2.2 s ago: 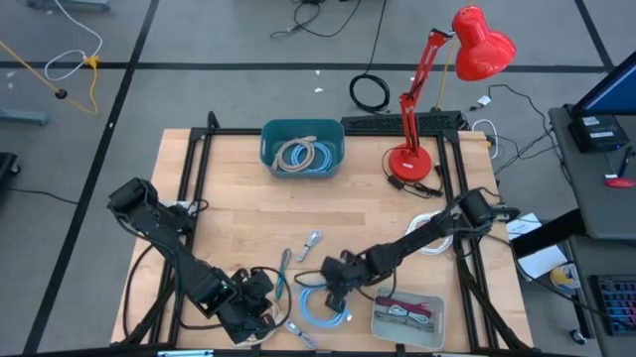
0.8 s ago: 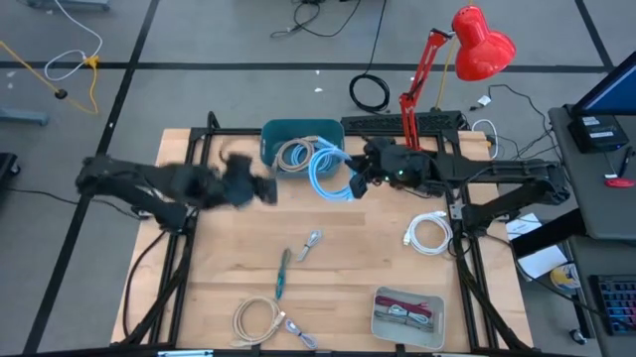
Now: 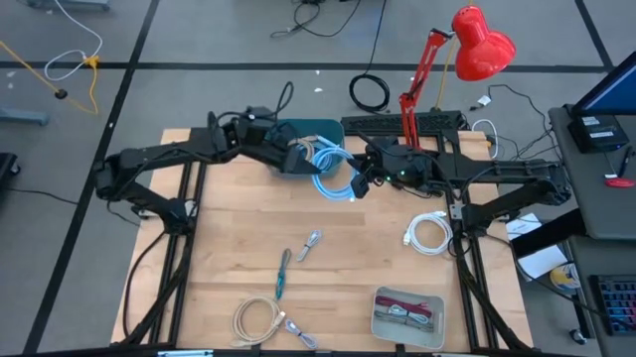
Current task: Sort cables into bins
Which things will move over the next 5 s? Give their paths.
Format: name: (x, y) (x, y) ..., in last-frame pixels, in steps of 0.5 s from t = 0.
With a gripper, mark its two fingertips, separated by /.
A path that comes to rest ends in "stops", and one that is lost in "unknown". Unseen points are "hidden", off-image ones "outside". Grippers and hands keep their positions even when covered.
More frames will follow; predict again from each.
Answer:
light blue coiled cable: (335, 173) (331, 170) (323, 146) (318, 144) (320, 154) stops
robot's left gripper: (316, 171)/(320, 171) (320, 167)/(321, 167) (311, 140)/(312, 139) (311, 141)/(312, 140) (314, 153)/(316, 152) (308, 157)/(314, 156) (297, 133)/(302, 132) (304, 178)/(304, 181) (285, 251)/(285, 259) (288, 261)/(291, 269) (297, 248)/(300, 256)
robot's right gripper: (348, 158)/(349, 157) (345, 162)/(347, 161) (352, 157)/(358, 150) (350, 171)/(354, 161) (349, 181)/(353, 171) (349, 185)/(353, 175) (350, 184)/(354, 174) (353, 185)/(356, 176) (352, 194)/(356, 185) (354, 214)/(357, 206) (354, 240)/(357, 233)

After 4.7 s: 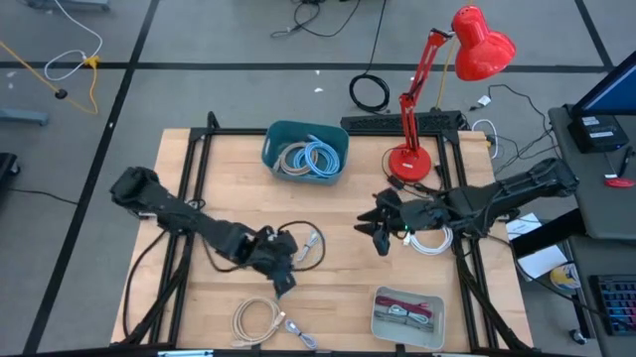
small light gray cable bundle: (310, 244) (310, 244) (310, 244) (310, 244) (311, 245) (315, 246) (319, 221) (325, 193) (328, 202) (335, 211) (336, 213)
robot's left gripper: (291, 257)/(295, 265) (297, 243)/(301, 250) (298, 248)/(301, 254) (299, 251)/(303, 257) (303, 250)/(307, 256) (302, 254)/(304, 257) (320, 227)/(320, 228) (322, 208)/(322, 209) (322, 214)/(322, 215) (329, 222)/(329, 223) (330, 217)/(330, 218)
robot's right gripper: (354, 226)/(357, 219) (356, 244)/(358, 237) (356, 246)/(358, 239) (356, 243)/(358, 237) (356, 243)/(358, 236) (356, 243)/(358, 236) (350, 227)/(353, 221) (340, 207)/(340, 200) (331, 212)/(330, 205) (330, 207)/(330, 202) (330, 207)/(330, 204)

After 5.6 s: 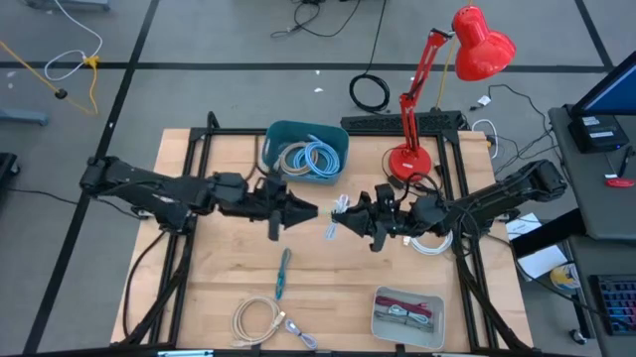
small light gray cable bundle: (337, 215) (379, 272) (390, 295) (396, 306) (397, 302) (403, 301) (406, 301) (409, 301) stops
robot's left gripper: (318, 206)/(318, 211) (290, 193)/(291, 198) (286, 199)/(288, 205) (286, 200)/(288, 206) (285, 201)/(287, 206) (285, 201)/(287, 206) (279, 227)/(283, 232) (281, 275)/(287, 278) (277, 274)/(284, 277) (276, 266)/(287, 271) (273, 269)/(281, 273)
robot's right gripper: (332, 216)/(332, 215) (376, 278)/(376, 276) (412, 322)/(412, 320) (415, 320)/(415, 318) (410, 309)/(410, 307) (402, 309)/(404, 299) (365, 264)/(362, 256) (360, 256)/(357, 247) (362, 261)/(358, 251) stops

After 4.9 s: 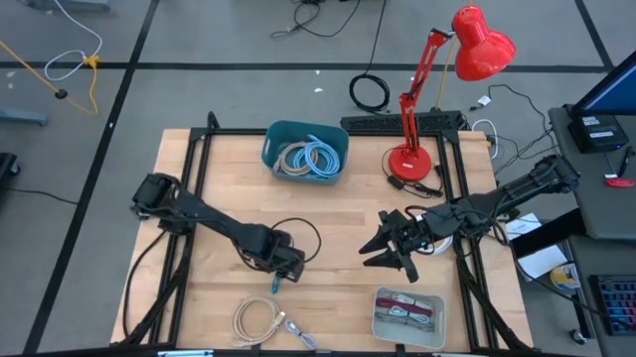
teal cable bundle: (279, 270) (297, 252) (316, 234) (334, 216) (333, 223) (335, 224) (340, 223) (351, 222) (361, 221) (378, 225) (399, 238)
robot's left gripper: (273, 267)/(281, 271) (277, 269)/(282, 271) (313, 255)/(314, 255) (336, 218)/(337, 219) (336, 227)/(336, 227) (336, 229)/(337, 229) (338, 229)/(338, 229) (337, 234)/(338, 235) (334, 259)/(332, 264) (337, 247)/(336, 252) (338, 244)/(338, 249)
robot's right gripper: (363, 264)/(360, 254) (363, 263)/(360, 254) (363, 263)/(360, 254) (354, 249)/(352, 242) (352, 231)/(348, 225) (346, 225)/(341, 220) (333, 228)/(327, 223) (328, 233)/(327, 232) (344, 227)/(344, 226) (366, 230)/(366, 229) (388, 246)/(388, 246)

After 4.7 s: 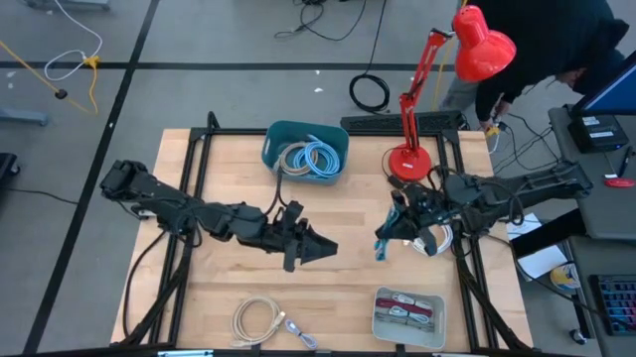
teal cable bundle: (389, 230) (405, 244) hidden hidden (409, 304) (407, 314) hidden hidden (407, 315) stops
robot's left gripper: (338, 245)/(337, 250) (337, 244)/(338, 249) (336, 246)/(337, 251) (334, 254)/(335, 259) (325, 277)/(325, 283) (322, 283)/(321, 290) (320, 287)/(319, 294) stops
robot's right gripper: (376, 236)/(376, 235) (397, 250)/(396, 249) (412, 255)/(412, 254) (419, 279)/(419, 278) (413, 306)/(414, 304) (409, 321)/(409, 319) (407, 320)/(407, 318) (409, 317)/(409, 314) (406, 323)/(406, 313) (377, 304)/(377, 295) (409, 231)/(413, 223)

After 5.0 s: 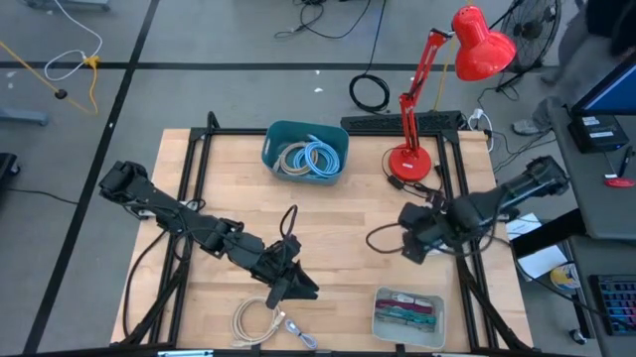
white coiled cable: (429, 233) (429, 233) (429, 233) (429, 233) (429, 233) (429, 233) (429, 235) (406, 230) (366, 197) (335, 170) (309, 151)
robot's left gripper: (318, 290)/(317, 298) (318, 291)/(317, 299) (317, 293)/(316, 301) (314, 297)/(313, 305) (314, 297)/(313, 305) (314, 297)/(313, 305) (315, 296)/(314, 304) (315, 295)/(314, 303) (315, 296)/(314, 304) (318, 289)/(318, 296) (323, 245)/(324, 251)
robot's right gripper: (409, 231)/(413, 223) (432, 217)/(437, 209) (414, 228)/(420, 223) (429, 247)/(434, 237) (426, 258)/(433, 242) (436, 257)/(442, 245) (436, 257)/(437, 256) (406, 254)/(407, 254) (362, 222)/(362, 222) (322, 168)/(322, 168) (308, 163)/(308, 162)

